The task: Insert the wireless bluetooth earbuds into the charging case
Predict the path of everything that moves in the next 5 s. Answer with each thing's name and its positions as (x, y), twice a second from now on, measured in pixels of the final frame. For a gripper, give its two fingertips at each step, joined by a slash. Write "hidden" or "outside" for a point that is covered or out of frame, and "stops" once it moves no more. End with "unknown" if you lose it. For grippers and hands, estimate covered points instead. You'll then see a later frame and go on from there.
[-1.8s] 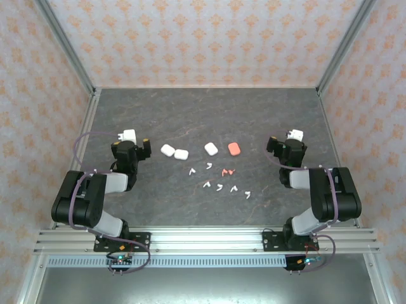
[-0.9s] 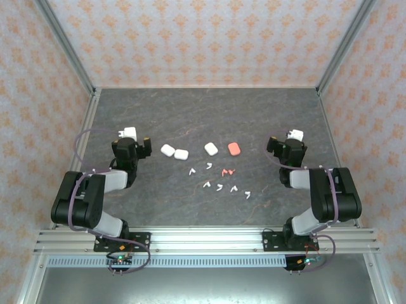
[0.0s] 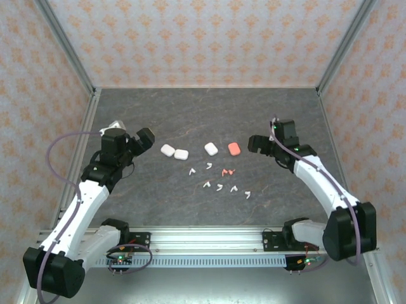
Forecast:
pink charging case: (234, 149) (234, 149) (234, 149) hidden hidden hidden (215, 131) (208, 133) (203, 133) (201, 130) (200, 125)
robot's left gripper: (129, 145)/(148, 133) (152, 142)/(169, 132) (156, 136)/(173, 127) (159, 137)/(176, 128) (162, 132)/(179, 123) (166, 125)/(183, 119) (185, 124)/(195, 124) (190, 132)/(198, 132) (196, 134)/(202, 133) (199, 133)/(202, 133) (193, 124)/(195, 124)
robot's right gripper: (253, 143)/(273, 146) (229, 150)/(249, 148) (224, 147)/(243, 145) (229, 152)/(245, 150) (229, 152)/(240, 151) (229, 147)/(237, 145) (213, 138)/(221, 133) (204, 142)/(211, 136) (201, 139)/(208, 133) (199, 138)/(206, 131) (213, 131)/(229, 125)

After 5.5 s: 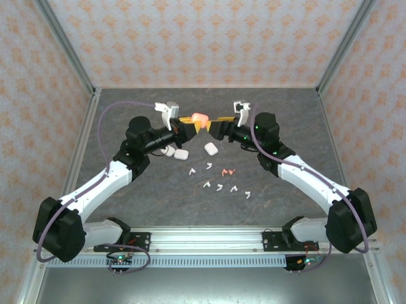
pink charging case: (200, 120) (199, 119) (200, 121) (198, 128) (195, 132) (194, 134) (195, 136) (195, 138) (194, 138) (193, 136) (194, 134)
robot's left gripper: (198, 121)/(200, 123) (198, 119)/(200, 121) (200, 123)/(202, 125) (197, 130)/(199, 132) (193, 134)/(195, 137) (192, 137)/(194, 140) (193, 139)/(195, 142) (193, 140)/(195, 143) (193, 140)/(195, 143) (190, 139)/(193, 142) (194, 135)/(196, 138)
robot's right gripper: (207, 123)/(217, 120) (207, 120)/(217, 117) (209, 116)/(219, 113) (223, 117)/(236, 116) (229, 156)/(238, 156) (218, 164)/(225, 163) (219, 169)/(226, 168) (222, 170)/(226, 169) (223, 171)/(226, 170) (225, 164)/(228, 164) (228, 124)/(231, 124)

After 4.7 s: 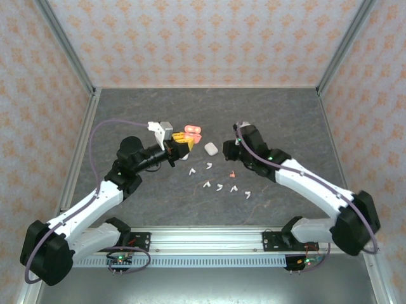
robot's left gripper: (191, 137)/(193, 139) (197, 133)/(199, 135) (200, 133)/(202, 136) (199, 132)/(201, 135) (198, 131)/(200, 134) (197, 132)/(199, 134) (194, 132)/(196, 135) (193, 134)/(195, 137) stops
robot's right gripper: (226, 146)/(228, 146) (223, 115)/(225, 115) (202, 118)/(204, 117) (197, 119)/(199, 119) (196, 122)/(198, 121) (196, 121)/(204, 119) (239, 126)/(249, 128) (234, 168)/(243, 169) (228, 172)/(237, 173) (233, 175)/(241, 176) (238, 175)/(247, 176)

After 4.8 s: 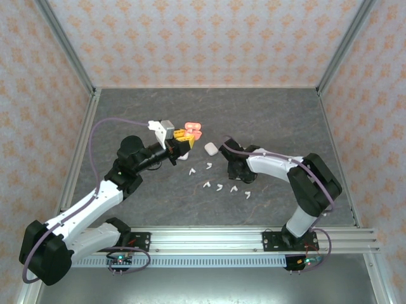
pink charging case: (193, 131) (192, 133) (192, 133) (192, 133) (192, 133) (192, 133) (195, 133) (198, 133) (201, 133) stops
pink earbud 1: (190, 130) (189, 132) (189, 132) (189, 132) (189, 132) (190, 132) (192, 132) (195, 132) (198, 133) stops
robot's left gripper: (191, 134)/(193, 136) (190, 135)/(193, 138) (190, 135)/(193, 138) (190, 135)/(193, 138) (190, 135)/(193, 138) (190, 135)/(193, 138) (194, 136)/(196, 138) (197, 135)/(199, 138) (199, 135)/(201, 138) stops
robot's right gripper: (236, 175)/(244, 176) (244, 174)/(253, 175) (242, 169)/(250, 172) (238, 169)/(245, 173) (242, 172)/(245, 173) (240, 164)/(243, 165) (228, 129)/(230, 129) (213, 119)/(215, 119) (211, 125)/(213, 125) stops

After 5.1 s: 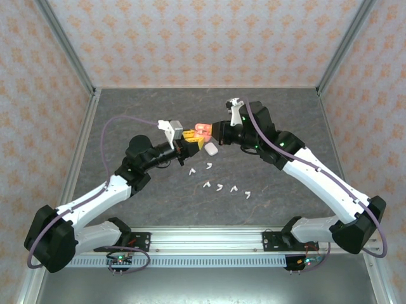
robot's right gripper: (212, 127)/(214, 127) (210, 126)/(212, 125) (214, 125)/(217, 124) (213, 125)/(216, 125) (212, 125)/(216, 124) (210, 124)/(217, 123) (209, 124)/(218, 122) (214, 121)/(231, 120) (209, 128)/(227, 128) (203, 128)/(218, 128) (203, 128)/(218, 128)

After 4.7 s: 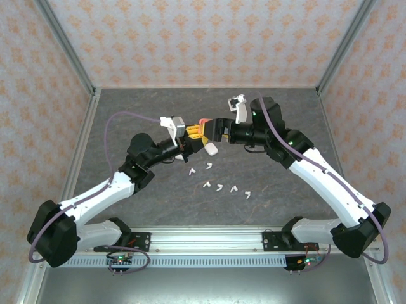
robot's right gripper: (202, 129)/(217, 129) (203, 129)/(218, 129) (203, 129)/(218, 129) (203, 130)/(218, 130) (204, 132)/(219, 131) (204, 133)/(219, 132) (202, 133)/(217, 132) (202, 133)/(218, 132) (203, 133)/(219, 132) (204, 135)/(220, 134) (213, 125)/(227, 124)

